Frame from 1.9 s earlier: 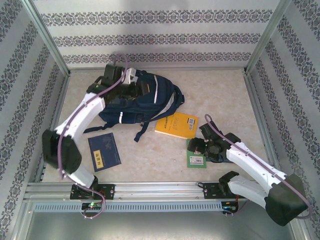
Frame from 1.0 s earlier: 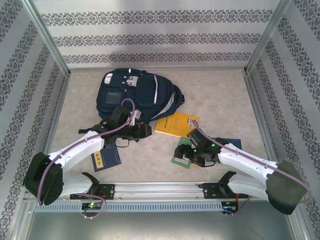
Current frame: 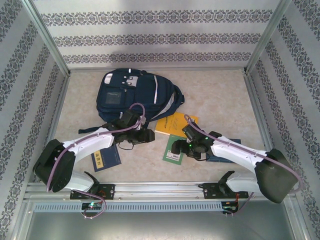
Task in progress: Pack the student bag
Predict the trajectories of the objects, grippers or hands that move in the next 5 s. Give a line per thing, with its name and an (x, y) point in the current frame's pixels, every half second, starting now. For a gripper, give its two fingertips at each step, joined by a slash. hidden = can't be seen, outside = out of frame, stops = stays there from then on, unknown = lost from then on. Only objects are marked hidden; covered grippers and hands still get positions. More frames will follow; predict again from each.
small green book: (175, 149) (170, 149) (158, 148) (151, 148) (151, 148) (151, 148) (151, 148) (151, 148) (151, 150) (151, 151) (154, 152)
robot's left gripper: (146, 140)/(154, 139) (142, 136)/(151, 135) (138, 134)/(148, 134) (133, 151)/(142, 148) (135, 156)/(141, 153) (136, 156)/(141, 154) stops
robot's right gripper: (174, 151)/(188, 155) (167, 153)/(181, 157) (149, 151)/(161, 154) (154, 133)/(166, 134) (153, 139)/(164, 138) (152, 141)/(162, 140) (154, 140)/(161, 141) (156, 140)/(161, 141) (147, 147)/(151, 148) (146, 148)/(152, 149) (151, 146)/(160, 151)

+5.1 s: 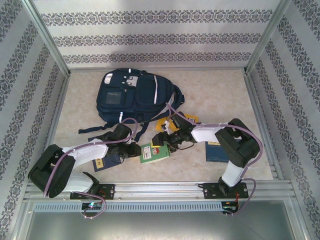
navy backpack: (138, 97) (138, 97) (138, 97) (138, 97) (138, 97) (138, 97) (141, 94) (143, 103) (143, 102) (142, 99) (142, 98)
small green book: (154, 152) (154, 152) (170, 134) (181, 136) (181, 133) (182, 133) (191, 113) (170, 107) (156, 98) hidden hidden
robot's left gripper: (138, 154)/(141, 154) (138, 154)/(141, 153) (140, 127)/(150, 125) (151, 90)/(160, 88) (155, 90)/(161, 89) (159, 91)/(159, 91) (145, 74)/(145, 74) (145, 82)/(146, 81) (145, 81)/(145, 81) (140, 75)/(140, 75) (140, 73)/(141, 73)
robot's right gripper: (152, 146)/(160, 151) (153, 150)/(156, 151) (170, 133)/(172, 135) (180, 136)/(182, 137) (181, 132)/(183, 133) (182, 131)/(184, 132) (190, 111)/(192, 112) (170, 106)/(172, 108) (155, 95)/(156, 97) (135, 84)/(143, 93) (151, 86)/(162, 93)

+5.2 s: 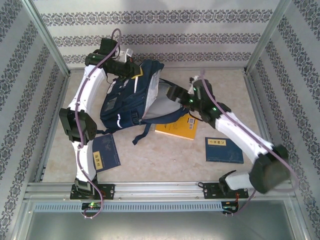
yellow book: (177, 125) (177, 125) (177, 125) (177, 125) (177, 124) (181, 122) (185, 116) (173, 114) (164, 124) (163, 126) (161, 131)
robot's left gripper: (141, 74)/(142, 74) (142, 81)/(145, 80) (158, 116)/(162, 116) (162, 126)/(164, 126) (165, 128)/(165, 128) (165, 128)/(165, 128) (154, 116)/(162, 117) (146, 102)/(156, 109) (155, 113)/(160, 124) (160, 122)/(161, 124) (158, 127)/(158, 129)
robot's right gripper: (169, 92)/(181, 98) (194, 121)/(203, 129) (191, 127)/(197, 134) (189, 128)/(195, 135) (189, 124)/(194, 130) (192, 127)/(192, 128) (196, 115)/(197, 115) (186, 116)/(186, 116) (181, 125)/(181, 124) (181, 125)/(187, 115) (178, 127)/(186, 109)

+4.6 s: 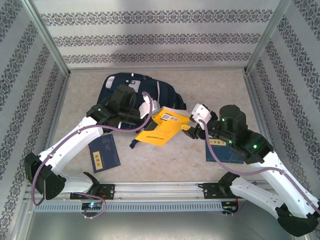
navy backpack: (138, 103) (138, 103) (138, 103) (138, 103) (138, 103) (138, 103) (138, 103) (138, 103) (140, 104) (142, 106) (144, 108)
yellow book: (163, 126) (160, 133) (157, 133) (158, 133) (183, 108) (210, 110) (209, 115) (207, 117) (204, 117) (198, 115) (185, 113)
robot's left gripper: (160, 122)/(161, 124) (158, 129)/(158, 132) (157, 131)/(156, 134) (156, 130)/(156, 133) (159, 102)/(164, 116) (157, 91)/(166, 93) (156, 97)/(161, 96) (161, 98)/(165, 97) (163, 98)/(163, 98) (149, 84)/(149, 84) (149, 87)/(150, 87)
robot's right gripper: (182, 124)/(190, 111) (176, 129)/(184, 110) (168, 130)/(171, 120) (167, 130)/(167, 128) (195, 108)/(198, 107) (217, 111)/(219, 112) (216, 118)/(218, 120) (213, 117)/(215, 118) (211, 117)/(214, 118) (207, 115)/(209, 117) (190, 111)/(191, 113)

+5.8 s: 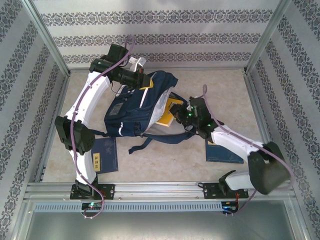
dark blue book with yellow label: (104, 155) (103, 156) (103, 156) (103, 156) (103, 156) (103, 156) (112, 156) (122, 156) (132, 156) (149, 156) (157, 156)
robot's left gripper: (152, 86)/(152, 86) (153, 85)/(153, 85) (153, 84)/(153, 84) (162, 89)/(165, 88) (144, 96)/(153, 95) (97, 140)/(111, 130) (102, 158)/(114, 146) (115, 155)/(125, 143) (128, 158)/(140, 148) (146, 156)/(160, 156) (159, 157)/(172, 162)
robot's right gripper: (170, 110)/(171, 111) (149, 100)/(152, 104) (157, 99)/(168, 105) (201, 108)/(214, 115) (194, 118)/(208, 122) (178, 131)/(192, 131) (174, 136)/(186, 135) (169, 139)/(181, 138) (160, 143)/(172, 141) (167, 137)/(179, 137) (179, 134)/(190, 136)

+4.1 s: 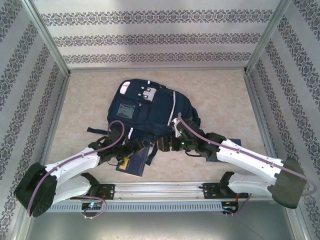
dark blue book with yellow label: (134, 157) (153, 156) (158, 156) (159, 157) (160, 157) (159, 157) (160, 156) (162, 156) (165, 154) (166, 152) (170, 146)
robot's left gripper: (131, 157)/(142, 148) (150, 156)/(163, 157) (159, 155)/(172, 161) (142, 159)/(155, 160) (147, 159)/(157, 159) (148, 159)/(155, 159) (149, 160)/(153, 159) (153, 160)/(153, 160) (156, 156)/(156, 156) (157, 156)/(157, 156) (144, 145)/(153, 143)
robot's right gripper: (159, 144)/(171, 142) (170, 134)/(182, 135) (179, 136)/(190, 138) (169, 158)/(177, 160) (166, 159)/(174, 162) (164, 158)/(172, 161) (165, 154)/(173, 158) (168, 155)/(175, 159) (172, 157)/(181, 161) (171, 156)/(174, 159) (179, 155)/(180, 156)

